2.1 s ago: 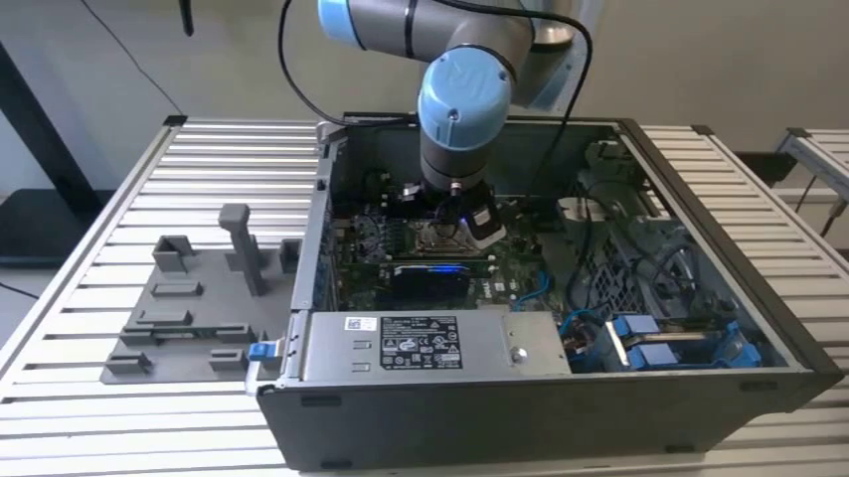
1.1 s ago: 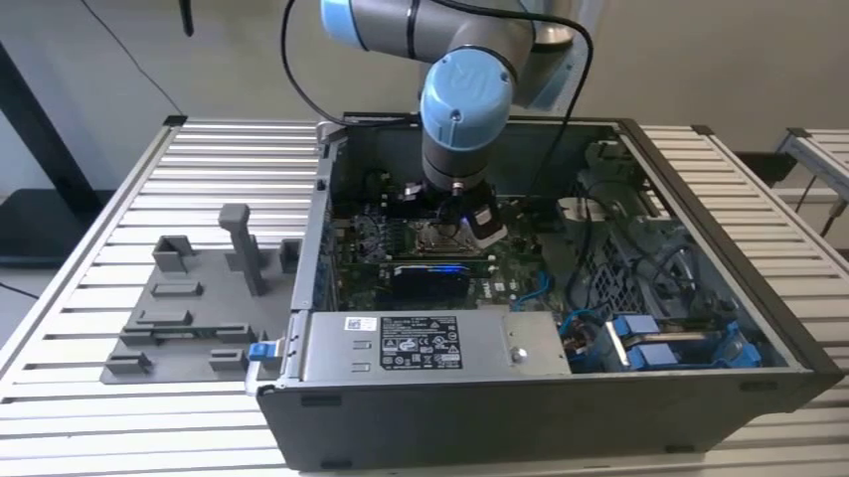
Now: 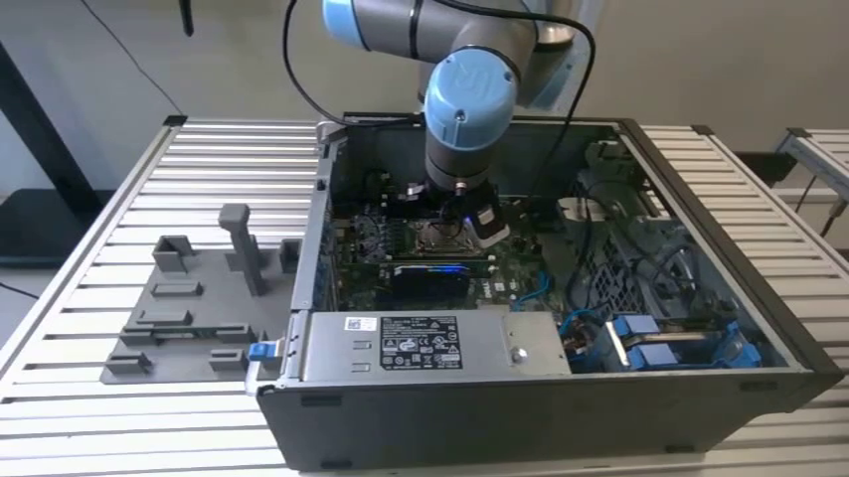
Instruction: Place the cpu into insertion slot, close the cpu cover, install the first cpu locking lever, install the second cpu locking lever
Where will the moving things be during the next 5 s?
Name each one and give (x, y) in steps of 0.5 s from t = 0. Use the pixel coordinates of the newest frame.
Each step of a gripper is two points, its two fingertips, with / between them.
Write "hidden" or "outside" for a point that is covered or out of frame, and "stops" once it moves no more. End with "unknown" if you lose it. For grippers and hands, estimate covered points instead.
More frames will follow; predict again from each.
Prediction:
metal cpu locking lever: (440, 219) (440, 218) (439, 216) (435, 213) (428, 209) (425, 208) (423, 207) (423, 207) (425, 207) (428, 209) (432, 211)
gripper: (448, 218)/(448, 218) (448, 217)/(448, 217) (447, 213)/(447, 213) (440, 211)/(440, 211) (429, 212)/(428, 212) (422, 212)/(422, 212) (422, 212)/(421, 212) (422, 214)/(421, 214) (423, 215)/(422, 215) (428, 215)/(427, 215) (431, 216)/(431, 216)

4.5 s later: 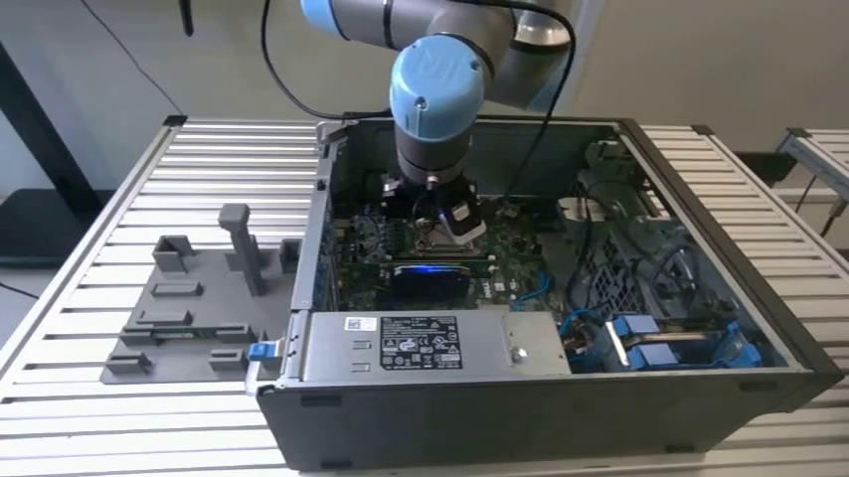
gripper: (428, 215)/(427, 215) (431, 216)/(431, 216) (434, 216)/(433, 216) (437, 217)/(437, 217) (440, 217)/(440, 217) (444, 218)/(443, 218) (447, 218)/(447, 218) (450, 219)/(450, 219) (451, 218)/(450, 218) (451, 217)/(450, 217) (451, 211)/(451, 211)

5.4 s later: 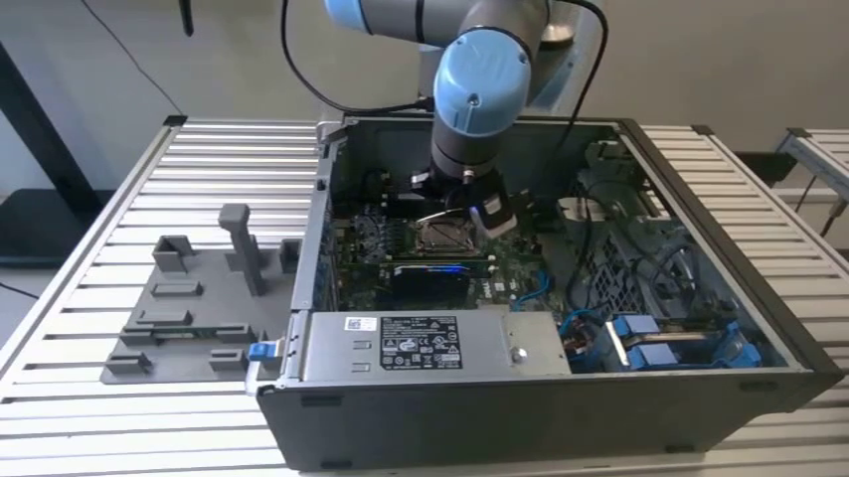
gripper: (451, 207)/(451, 207) (450, 209)/(450, 209) (449, 210)/(449, 210) (448, 204)/(448, 204) (447, 200)/(446, 200) (438, 200)/(438, 200) (430, 203)/(429, 203) (424, 206)/(423, 206) (424, 209)/(424, 209) stops

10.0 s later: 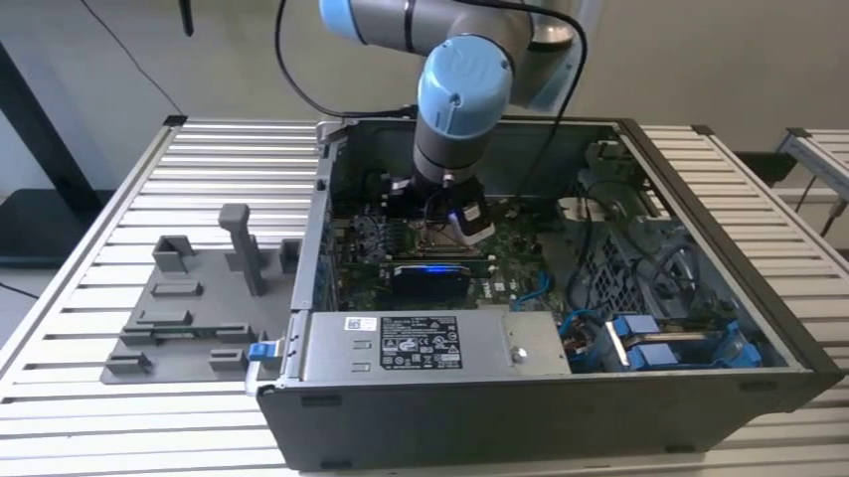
gripper: (431, 217)/(431, 217) (435, 218)/(435, 218) (438, 218)/(438, 218) (441, 219)/(441, 219) (444, 219)/(444, 219) stops

